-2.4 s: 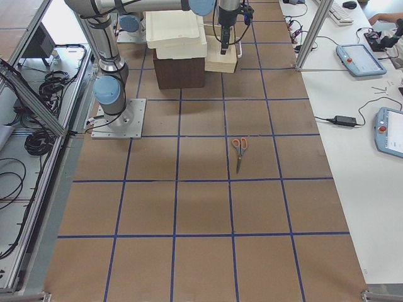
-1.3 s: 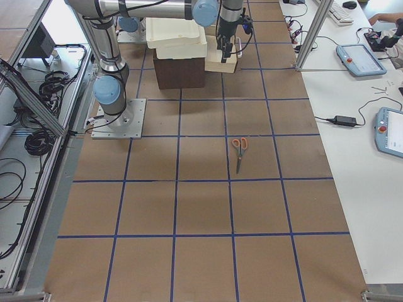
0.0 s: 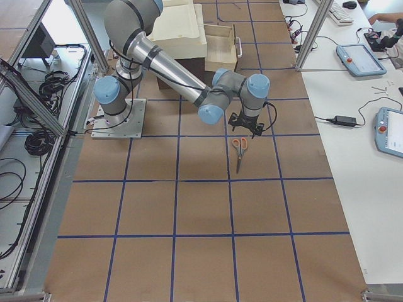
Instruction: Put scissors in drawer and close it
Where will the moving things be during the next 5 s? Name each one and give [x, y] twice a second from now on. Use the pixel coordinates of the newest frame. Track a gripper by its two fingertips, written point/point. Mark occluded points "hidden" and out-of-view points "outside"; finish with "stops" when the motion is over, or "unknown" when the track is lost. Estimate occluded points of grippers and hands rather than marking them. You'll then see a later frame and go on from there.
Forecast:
orange-handled scissors: [239, 153] [239, 153] [239, 153] [239, 153] [242, 151] [245, 149] [251, 115] [246, 87] [236, 63] [226, 39] [221, 38]
robot's left gripper: outside outside outside outside outside outside outside outside outside outside/[210, 2] outside/[210, 3]
robot's right gripper: [235, 132]/[252, 138] [230, 150]/[248, 152] [229, 153]/[247, 154] [231, 154]/[247, 155] [235, 155]/[244, 156] [242, 151]/[247, 152] [249, 126]/[255, 126] [248, 81]/[253, 80] [233, 49]/[238, 48] [222, 42]/[227, 41] [219, 42]/[223, 42]

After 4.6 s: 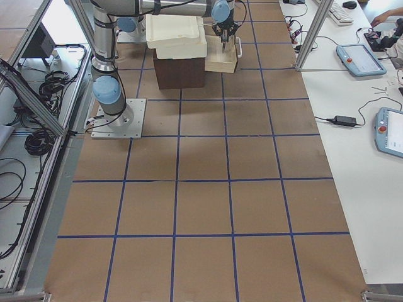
orange-handled scissors: [225, 36] [221, 39] [219, 41] [218, 42] [217, 45] stops
robot's left gripper: outside/[209, 2] outside/[209, 3] outside/[210, 4] outside/[210, 4] outside/[210, 3] outside/[211, 1] outside/[211, 1] outside [230, 0]/[232, 6] [243, 14]/[245, 19] [240, 20]/[242, 25]
robot's right gripper: [222, 42]/[227, 41] [218, 42]/[223, 42] [217, 44]/[222, 44] [217, 45]/[221, 45] [215, 46]/[220, 46] [215, 47]/[219, 47] [211, 46]/[223, 47] [216, 34]/[232, 36] [222, 34]/[235, 41] [225, 32]/[230, 44] [221, 33]/[223, 46]

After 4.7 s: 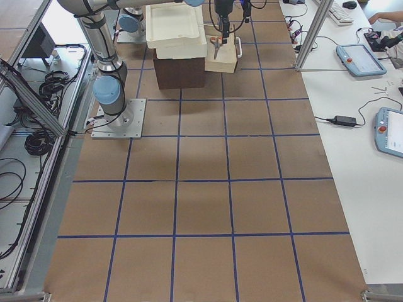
orange-handled scissors: [217, 47] [217, 47] [217, 47] [217, 47] [216, 46] [215, 46] [215, 46] [212, 46] [209, 46] [207, 46] hidden
wooden drawer with white handle: [221, 48] [221, 48] [221, 48] [221, 48] [221, 48] [220, 48] [220, 48] [218, 47] [214, 47] [209, 47] [204, 47]
robot's left gripper: [244, 18]/[246, 23] [236, 22]/[238, 27] [238, 23]/[239, 28] [240, 23]/[242, 28] [239, 24]/[241, 29] [236, 25]/[239, 30] [229, 27]/[233, 31] [225, 28]/[229, 32] [221, 29]/[225, 33] [218, 29]/[222, 33] [212, 27]/[217, 32]
robot's right gripper: [222, 31]/[225, 43] [222, 36]/[223, 48] [221, 38]/[221, 50] [217, 39]/[218, 51] stops

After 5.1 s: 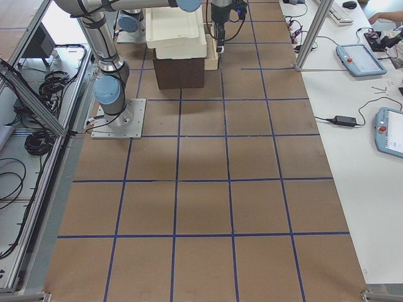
wooden drawer with white handle: [202, 47] [199, 47] [196, 47] stops
robot's left gripper: [211, 27]/[216, 31] [207, 26]/[212, 31] [204, 25]/[209, 30] [201, 25]/[207, 30] [200, 24]/[206, 30] [201, 24]/[207, 30] [203, 24]/[208, 29] [202, 23]/[206, 29] [213, 19]/[217, 24] outside/[225, 5] outside

